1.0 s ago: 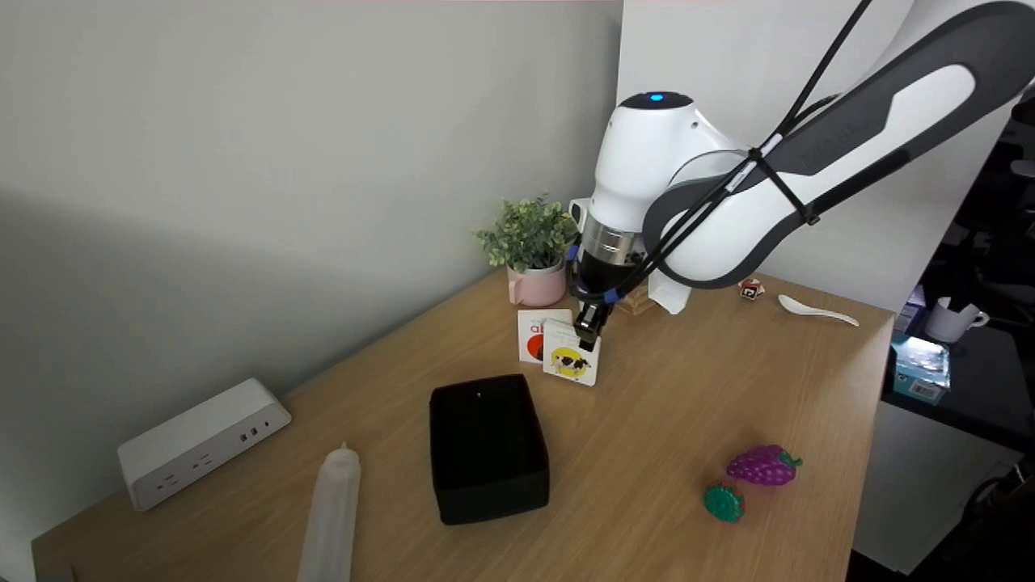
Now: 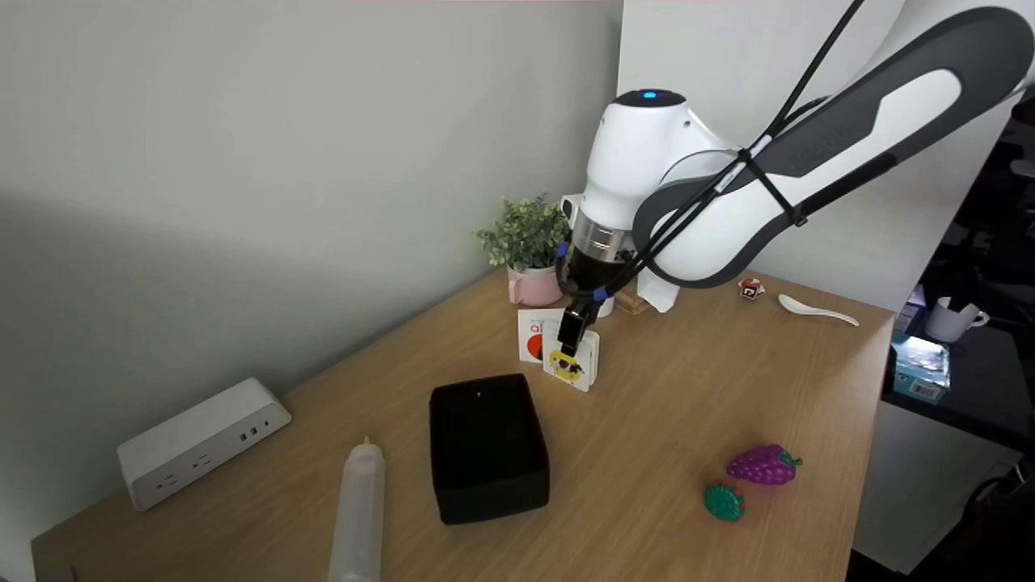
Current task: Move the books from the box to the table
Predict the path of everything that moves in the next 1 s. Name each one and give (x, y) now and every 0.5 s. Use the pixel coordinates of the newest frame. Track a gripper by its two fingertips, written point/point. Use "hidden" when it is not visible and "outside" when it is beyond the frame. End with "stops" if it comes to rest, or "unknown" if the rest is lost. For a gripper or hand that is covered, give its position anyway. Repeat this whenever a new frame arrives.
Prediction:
translucent squeeze bottle: (359, 516) (334, 520) (369, 514)
gripper: (587, 323)/(570, 353) (575, 291)/(554, 329) (553, 321)/(530, 359)

